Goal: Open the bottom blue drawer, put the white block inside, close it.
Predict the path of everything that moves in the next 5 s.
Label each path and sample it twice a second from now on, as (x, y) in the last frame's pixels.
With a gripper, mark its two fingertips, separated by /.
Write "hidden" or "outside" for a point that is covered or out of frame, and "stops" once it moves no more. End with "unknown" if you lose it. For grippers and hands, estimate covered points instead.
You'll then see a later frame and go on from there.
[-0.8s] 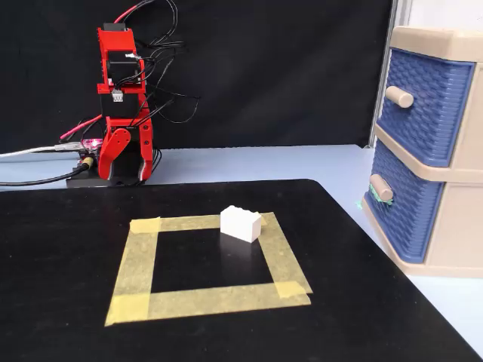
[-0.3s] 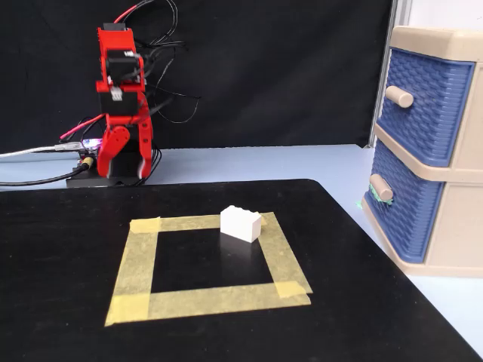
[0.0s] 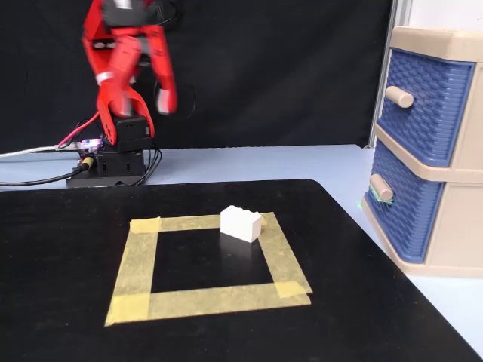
white block: (241, 224) (241, 224) (241, 224) (241, 224) (241, 224) (241, 224) (241, 224) (241, 224) (241, 224) (248, 221) (306, 169)
blue drawer with green-banded handle: (440, 198) (440, 198) (440, 198) (440, 198) (421, 197) (381, 195) stops
red robot gripper: (123, 116)/(166, 113) (281, 187)/(303, 156) (334, 205)/(348, 168) (378, 216)/(385, 178) (363, 206)/(369, 180) (290, 208)/(305, 180) (221, 174)/(250, 159) (222, 190)/(248, 180) (224, 228)/(254, 213) (231, 234)/(255, 216) (290, 186)/(318, 169)

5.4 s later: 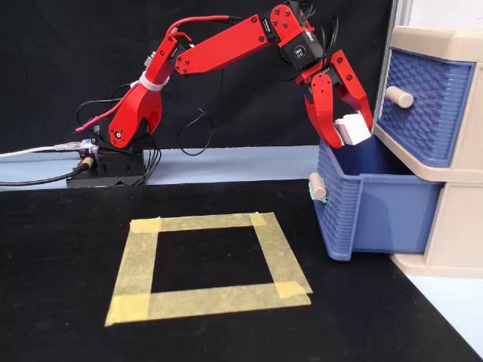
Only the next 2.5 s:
blue drawer with green-banded handle: (380, 195) (400, 196) (420, 197) (440, 198) stops
red robot gripper: (338, 147)/(369, 131) (338, 161)/(373, 146) (338, 175)/(378, 160) (338, 189)/(382, 175) (162, 140)/(207, 132) (102, 172)/(142, 172)

